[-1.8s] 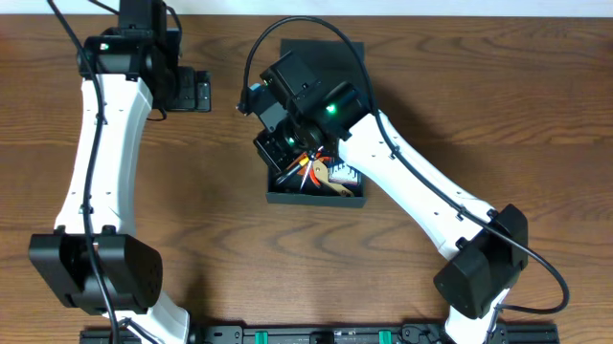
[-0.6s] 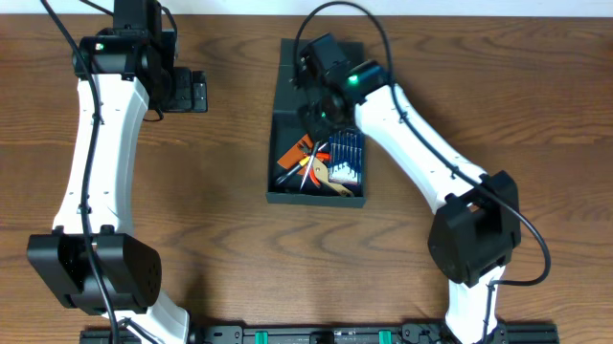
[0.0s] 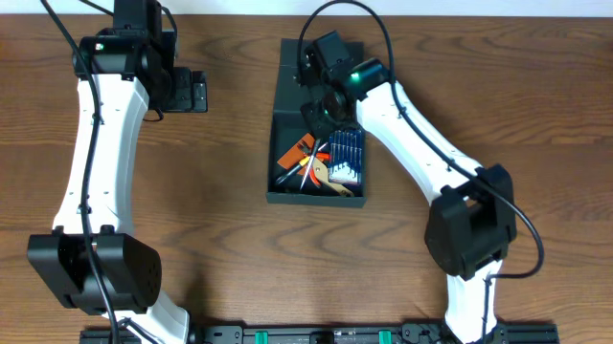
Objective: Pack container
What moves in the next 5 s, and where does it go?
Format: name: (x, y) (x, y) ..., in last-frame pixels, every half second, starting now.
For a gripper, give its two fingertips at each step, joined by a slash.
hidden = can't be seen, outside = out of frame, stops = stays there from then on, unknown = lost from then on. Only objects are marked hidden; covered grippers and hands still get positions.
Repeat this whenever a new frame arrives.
robot's left gripper: (147, 103)/(198, 101) (147, 103)/(198, 101) (147, 103)/(198, 101) (147, 103)/(198, 100) (147, 95)/(197, 93) (153, 76)/(154, 76) (189, 95)/(189, 95) (219, 106)/(219, 105) (234, 99)/(235, 98) (248, 111)/(248, 110) (261, 106)/(261, 106)
robot's right gripper: (318, 124)/(318, 124) (317, 130)/(317, 130) (318, 138)/(318, 138) (321, 137)/(321, 137) (389, 70)/(389, 70) (493, 83)/(493, 83) (421, 98)/(421, 98) (395, 106)/(395, 106) (370, 110)/(370, 110) (369, 108)/(369, 108) (362, 105)/(362, 105)

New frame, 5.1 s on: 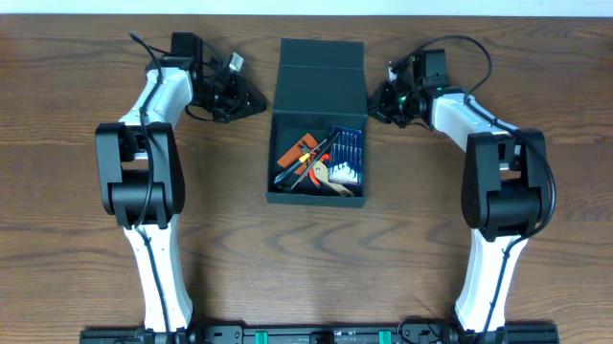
dark green lidded box: (318, 124) (316, 121) (315, 115) (317, 98) (319, 90) (311, 92) (300, 98) (295, 100) stops
black and silver pen: (315, 161) (315, 158) (313, 154) (309, 142) (304, 136) (294, 133) (284, 131) stops
black and yellow screwdriver: (300, 161) (299, 160) (298, 157) (295, 149) (291, 145) (279, 142) (262, 138) (256, 137) stops
orange scraper with wooden handle: (312, 166) (312, 164) (312, 160) (309, 147) (305, 144) (298, 148) (293, 150) stops
red-handled pliers: (314, 162) (314, 160) (313, 157) (310, 147) (306, 147) (299, 149) (292, 146) stops
blue precision screwdriver set: (346, 156) (345, 153) (344, 149) (344, 145) (341, 147) (333, 147) (326, 142) stops
robot's left gripper: (264, 107)/(265, 107) (266, 103)/(267, 103) (272, 96)/(272, 96) (273, 79)/(273, 78) (265, 64)/(265, 64) (261, 64)/(261, 64) (251, 63)/(252, 63) (248, 85)/(249, 84) (244, 85)/(244, 84) (235, 87)/(235, 86) (240, 90)/(240, 89)
robot's right gripper: (360, 107)/(360, 107) (357, 100)/(357, 100) (351, 93)/(351, 93) (348, 69)/(348, 69) (350, 63)/(350, 63) (355, 68)/(355, 68) (358, 70)/(358, 70) (350, 85)/(350, 85) (341, 94)/(341, 94) (340, 91)/(340, 91) (335, 83)/(335, 83)

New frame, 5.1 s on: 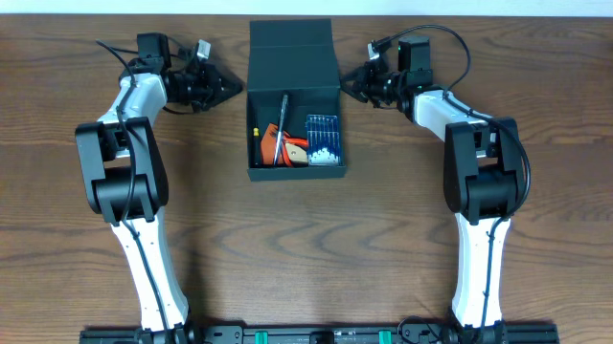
dark green lidded box: (295, 100) (294, 97) (294, 94) (295, 90) (295, 86) (294, 84) (291, 86) (298, 140) stops
robot's left gripper: (240, 87)/(241, 87) (244, 81)/(245, 81) (247, 75)/(247, 75) (250, 69)/(250, 69) (250, 66)/(250, 66) (250, 60)/(250, 60) (251, 60)/(251, 60) (253, 62)/(253, 62) (198, 32)/(198, 32) (180, 89)/(180, 88) (189, 75)/(191, 75)
robot's right gripper: (335, 81)/(335, 81) (334, 76)/(334, 76) (335, 70)/(335, 70) (336, 55)/(336, 55) (335, 53)/(335, 53) (335, 49)/(335, 49) (332, 52)/(332, 52) (329, 47)/(329, 47) (339, 33)/(339, 33) (380, 2)/(380, 2) outside

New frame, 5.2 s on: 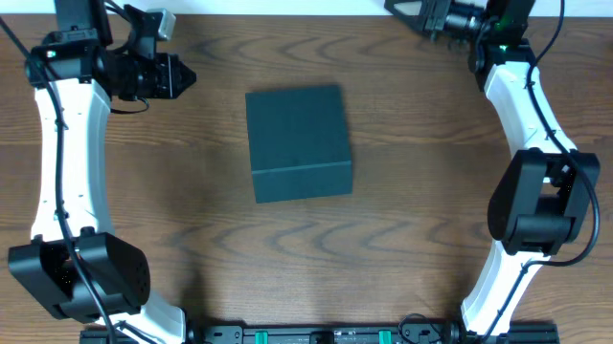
robot's left gripper: (192, 80)/(195, 80) (206, 100)/(206, 100) (208, 106)/(208, 106) (208, 106)/(208, 106) (208, 106)/(208, 106) (208, 106)/(208, 106) (208, 108)/(209, 108) (205, 109)/(206, 109) (183, 120)/(184, 120) (161, 209)/(163, 209) (171, 231)/(185, 230)
robot's right gripper: (386, 11)/(387, 12) (373, 100)/(373, 100) (335, 164)/(335, 164) (298, 211)/(298, 211) (306, 205)/(306, 205) (301, 184)/(301, 184) (308, 182)/(308, 182) (380, 103)/(385, 102) (508, 160)/(508, 160) (493, 207)/(498, 208) (438, 184)/(488, 196)

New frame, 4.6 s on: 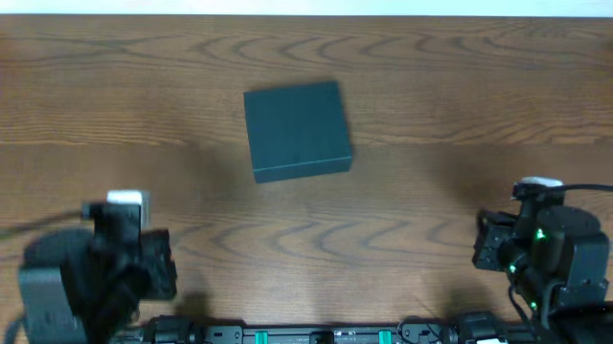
robot's left gripper: (166, 233)/(167, 233) (166, 215)/(194, 213) (157, 205)/(210, 201) stops
robot's right gripper: (479, 209)/(496, 212) (437, 172)/(486, 185) (444, 167)/(493, 182) (443, 180)/(493, 196) (443, 186)/(493, 202) (451, 189)/(502, 206) (461, 165)/(513, 183) (466, 163)/(512, 177) (436, 181)/(485, 181) (433, 191)/(483, 190) (432, 192)/(484, 189)

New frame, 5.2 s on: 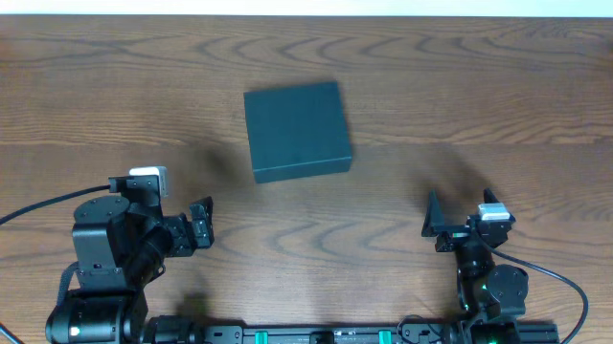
robot's left gripper: (157, 205)/(210, 201) (157, 205)/(210, 201) (157, 204)/(210, 201) (144, 173)/(204, 180) (148, 179)/(206, 185) (156, 192)/(208, 195) stops

